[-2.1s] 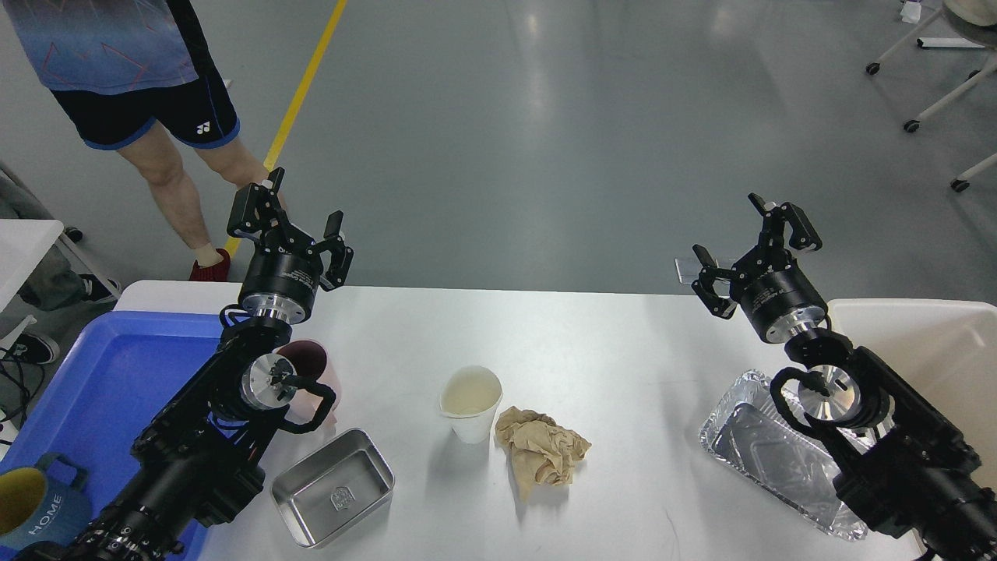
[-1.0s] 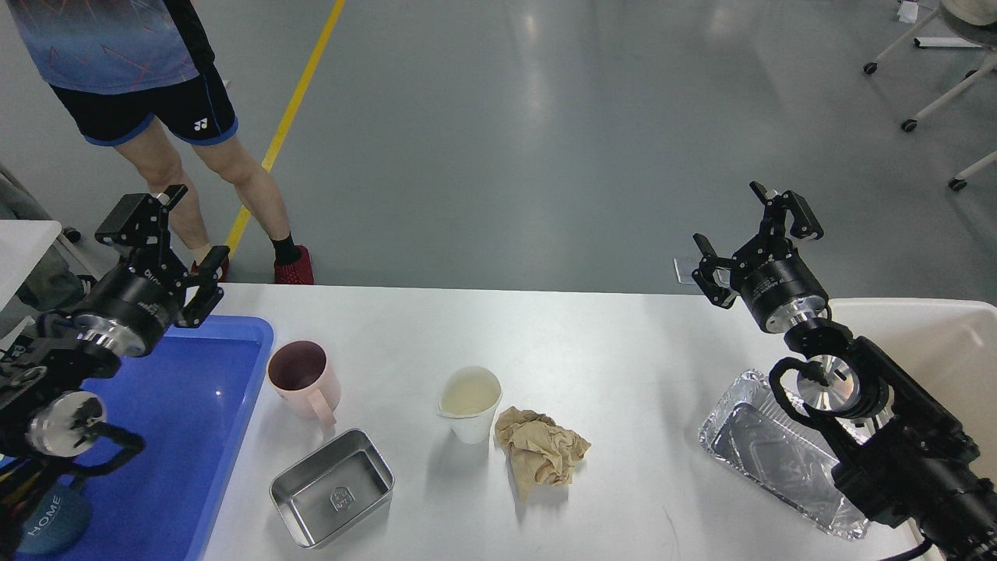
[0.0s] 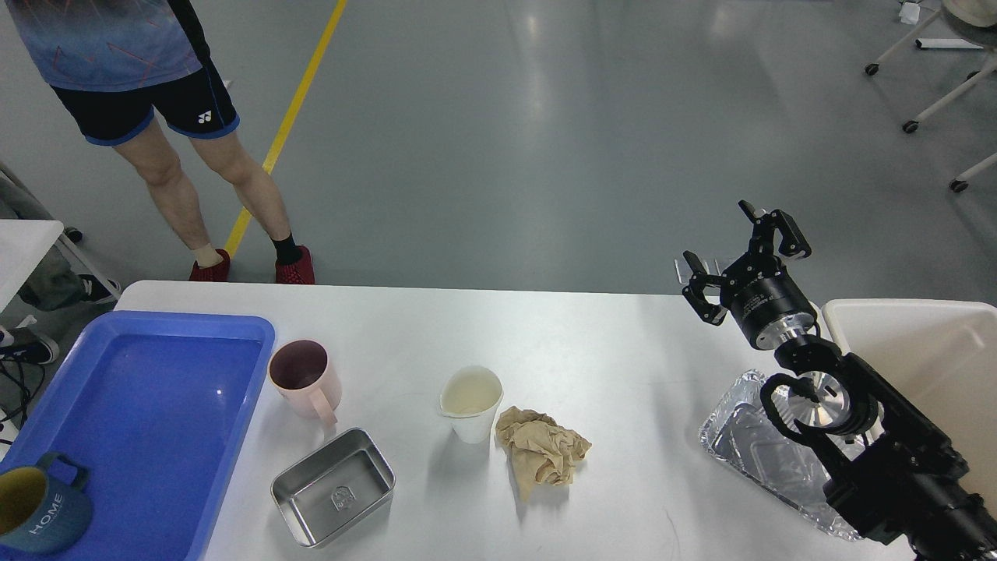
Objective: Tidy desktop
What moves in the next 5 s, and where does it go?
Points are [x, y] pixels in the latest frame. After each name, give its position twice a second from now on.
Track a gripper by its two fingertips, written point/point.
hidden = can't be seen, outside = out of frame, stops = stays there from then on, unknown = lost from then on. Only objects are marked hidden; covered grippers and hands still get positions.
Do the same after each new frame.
pink mug: [305, 380] [305, 380] [305, 380] [305, 380] [305, 380] [305, 380] [317, 378] [315, 371] [264, 333] [113, 353] [70, 388]
robot's left gripper: [23, 335]/outside [137, 360]/[92, 409] [231, 356]/[188, 395] [278, 345]/[237, 380] [299, 346]/[263, 375] [292, 358]/[267, 378] [299, 375]/[287, 386] [291, 388]/[291, 388] [236, 344]/[236, 344] [50, 368]/[50, 368] [26, 399]/[25, 400]
robot's right gripper: [738, 196]/[688, 242] [740, 216]/[691, 261] [738, 222]/[688, 267] [747, 223]/[697, 268] [753, 223]/[704, 268] stops

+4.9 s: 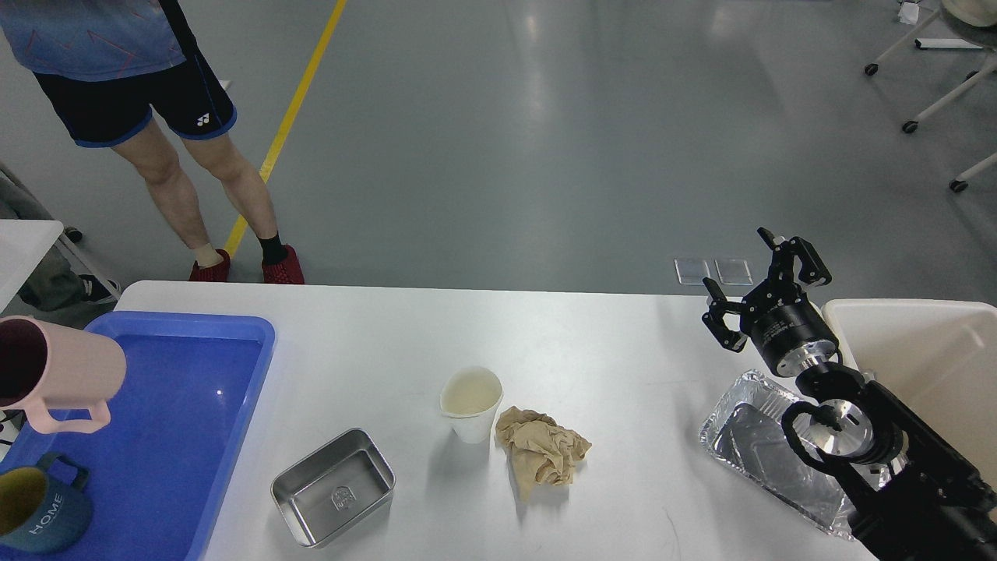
pink mug: [58, 369] [123, 471] [143, 506] stops
small stainless steel tray: [332, 488] [332, 488] [332, 488] [332, 488] [332, 488] [332, 488] [332, 488] [332, 488] [332, 488] [329, 481] [295, 453]
robot's left gripper: [4, 380]/[2, 381] [85, 481]/[82, 483] [109, 522]/[99, 529] [120, 506]/[69, 546] [117, 406]/[65, 451] [67, 298]/[13, 341] [251, 382]/[207, 419] [279, 475]/[238, 516] [296, 499]/[275, 520] [298, 516]/[297, 517] [260, 485]/[260, 486]

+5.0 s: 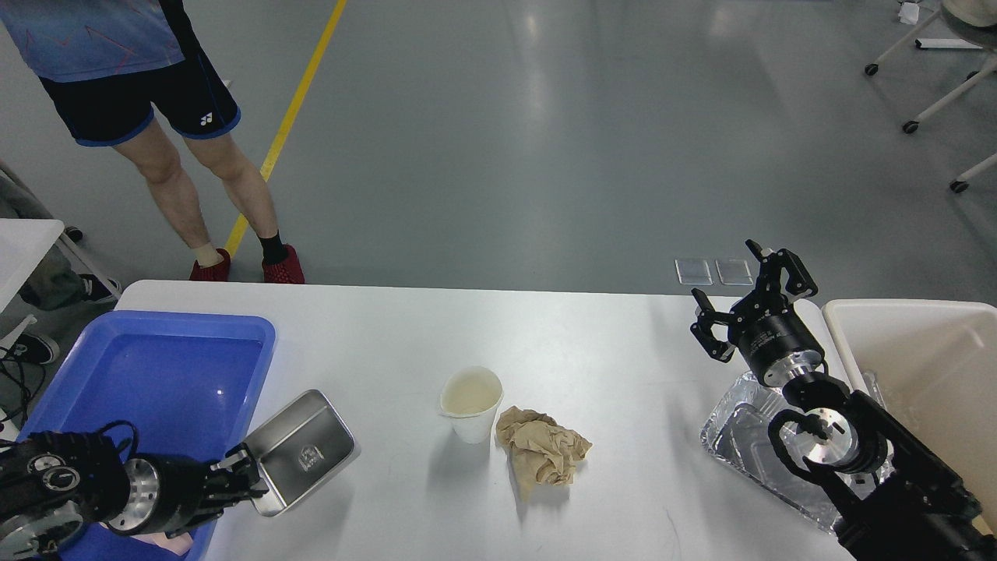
small stainless steel tray: [293, 452] [143, 333] [53, 281] [83, 298] [151, 348] [167, 372] [170, 378] stops
robot's left gripper: [258, 480]/[257, 480] [115, 374]/[114, 374] outside [37, 338]/[35, 340] [122, 391]/[119, 394] [133, 409]/[127, 416] [140, 371]/[106, 416] [190, 252]/[162, 304] [231, 257]/[194, 307] [186, 237]/[153, 288] [193, 248]/[161, 300]

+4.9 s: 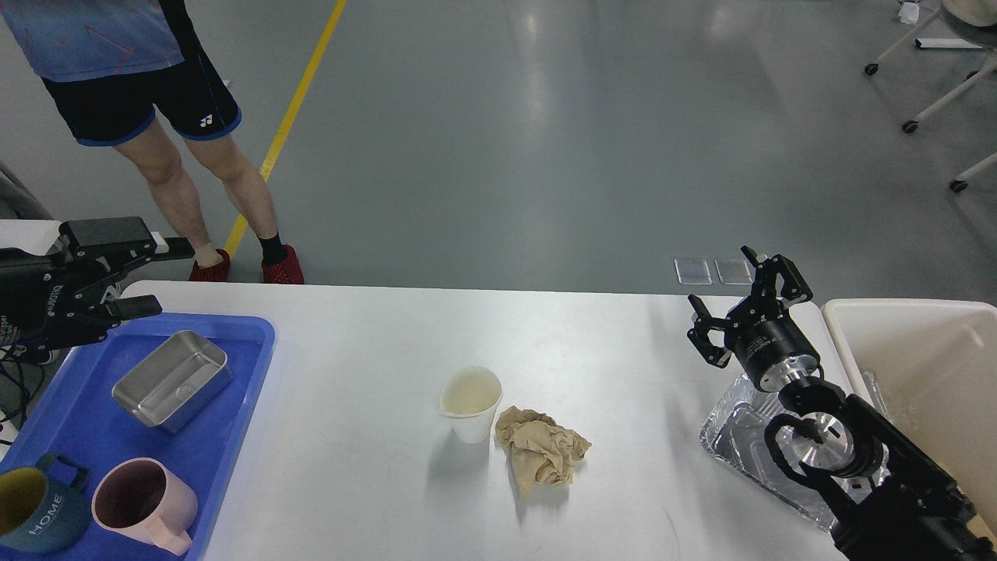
robot's left gripper: [195, 248]/[163, 300] [229, 209]/[212, 266] [303, 169]/[327, 229] [334, 189]/[374, 238] [311, 221]/[353, 266] [275, 242]/[322, 287] [263, 255]/[310, 300] [269, 274]/[314, 320] [266, 281]/[310, 327] stops
robot's right gripper: [741, 243]/[693, 288] [741, 243]/[693, 287] [742, 248]/[694, 292] [745, 246]/[697, 290] [766, 243]/[734, 297] [835, 304]/[841, 367] [959, 356]/[995, 427] [911, 431]/[952, 491] [866, 468]/[904, 525] [845, 494]/[851, 503] [848, 495]/[848, 495]

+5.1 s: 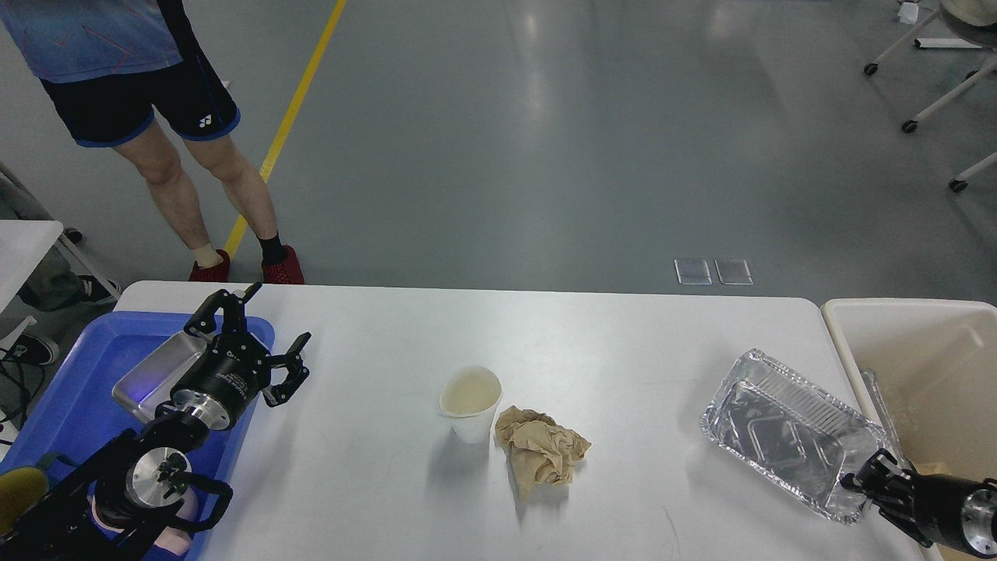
aluminium foil tray: [796, 435] [716, 387] [615, 327] [594, 318] [584, 319] [578, 312] [576, 312] [579, 313] stops
robot's left gripper: [264, 287]/[307, 332] [253, 296]/[296, 341] [250, 298]/[293, 343] [264, 302]/[304, 349] [248, 263]/[286, 315] [219, 242]/[216, 308] [144, 314]/[102, 367] [227, 338]/[183, 381] [379, 337]/[329, 358] [454, 376]/[402, 389] [452, 376]/[401, 390]
robot's right gripper: [844, 484]/[844, 484] [815, 387]/[815, 387] [671, 346]/[671, 346] [650, 332]/[650, 332] [640, 334]/[640, 334] [634, 327]/[634, 327] [632, 327]/[632, 327] [633, 329]/[633, 329] stops

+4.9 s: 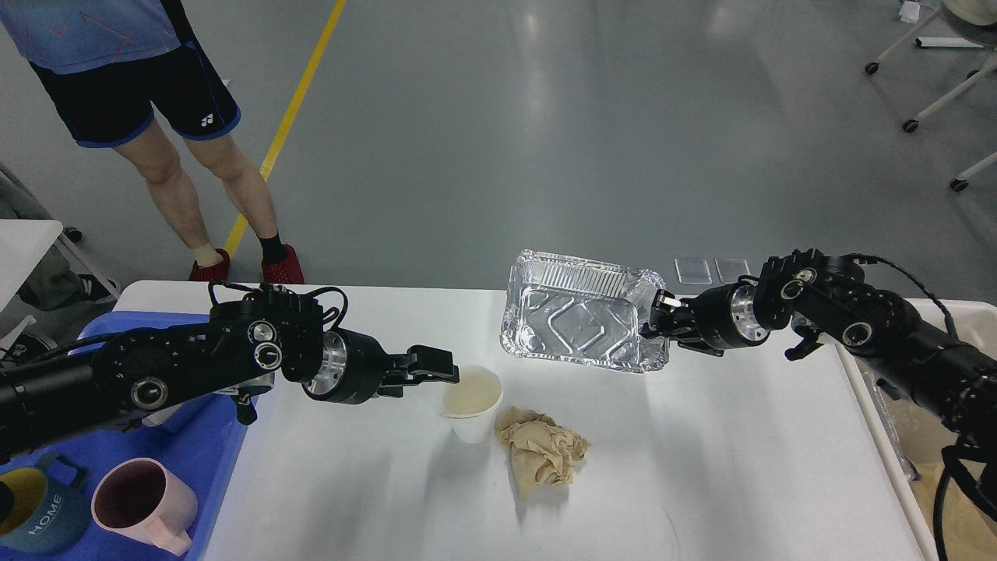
white paper cup: [470, 402] [470, 402] [470, 402] [469, 403] [479, 403] [459, 400] [302, 307] [228, 231] [369, 218] [516, 249] [572, 296]
robot's left gripper: [454, 375]/[402, 388] [447, 378]/[395, 391] [456, 383]/[406, 396] [457, 387]/[410, 398] [466, 400]/[456, 402] [447, 407]/[446, 407] [298, 344]/[297, 344] [175, 241]/[174, 242] [330, 189]/[328, 189] [491, 250]/[488, 250] [570, 301]/[566, 301]
robot's right gripper: [640, 329]/[640, 329] [640, 332]/[640, 332] [641, 338]/[641, 338] [640, 339]/[640, 339] [641, 345]/[641, 345] [642, 348]/[642, 348] [646, 343]/[646, 343] [635, 339]/[635, 339] [626, 334]/[626, 334] stops

